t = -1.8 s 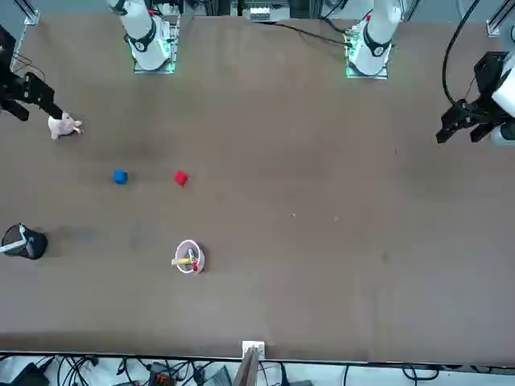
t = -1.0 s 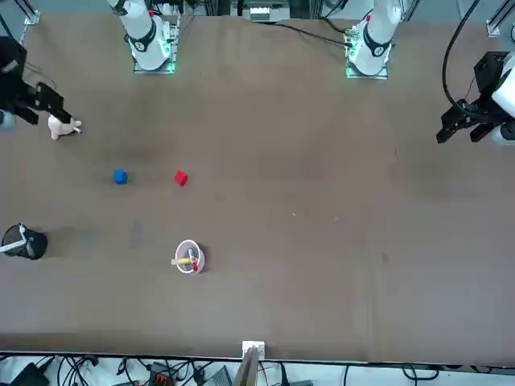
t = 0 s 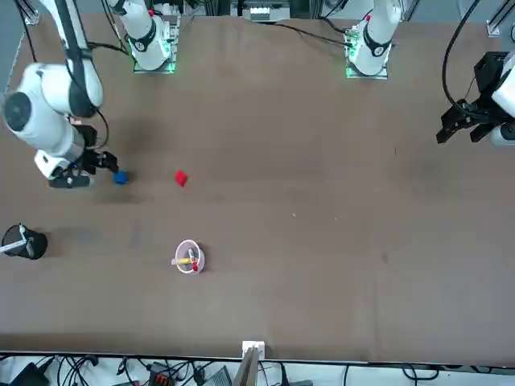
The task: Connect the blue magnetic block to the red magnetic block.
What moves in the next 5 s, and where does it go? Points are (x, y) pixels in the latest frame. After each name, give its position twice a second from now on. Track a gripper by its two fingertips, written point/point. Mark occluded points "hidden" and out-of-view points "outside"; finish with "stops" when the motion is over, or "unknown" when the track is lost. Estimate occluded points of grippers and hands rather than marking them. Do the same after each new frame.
blue magnetic block: (120, 177) (120, 177) (120, 177) (120, 177) (122, 180) (128, 184) (134, 188) stops
left gripper: (117, 172)/(93, 174) (127, 179)/(107, 181) (127, 179)/(110, 180) (127, 179)/(113, 179) (128, 181)/(115, 181) (135, 185)/(122, 185) (142, 189)/(127, 189) (145, 191)/(126, 191) (148, 191)/(126, 192) (171, 183)/(149, 183) (186, 171)/(168, 180)

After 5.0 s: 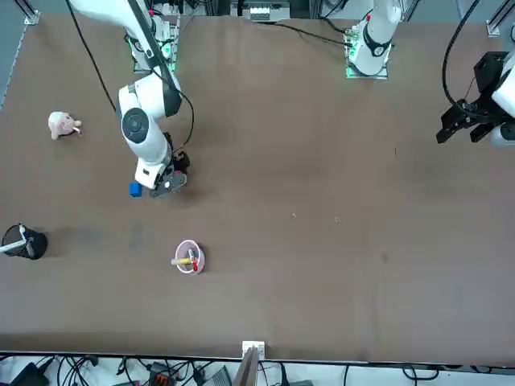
red magnetic block: (181, 178) hidden hidden hidden hidden hidden hidden (175, 173) (175, 173) hidden (147, 187)
left gripper: (186, 171)/(168, 180) (186, 167)/(171, 183) (186, 169)/(173, 184) (186, 170)/(174, 184) (187, 172)/(175, 184) (186, 173)/(177, 184) (185, 174)/(175, 180) (183, 175)/(170, 173) (174, 179)/(165, 169) (160, 186)/(157, 171) (148, 195)/(148, 179)

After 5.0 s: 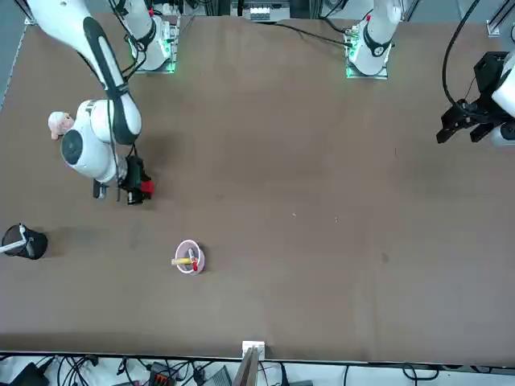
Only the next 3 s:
left gripper: (148, 195)/(148, 179) (149, 197)/(149, 181) (148, 197)/(148, 181) (145, 197)/(145, 180) (142, 203)/(142, 179) (134, 204)/(131, 175) (115, 195)/(104, 169)

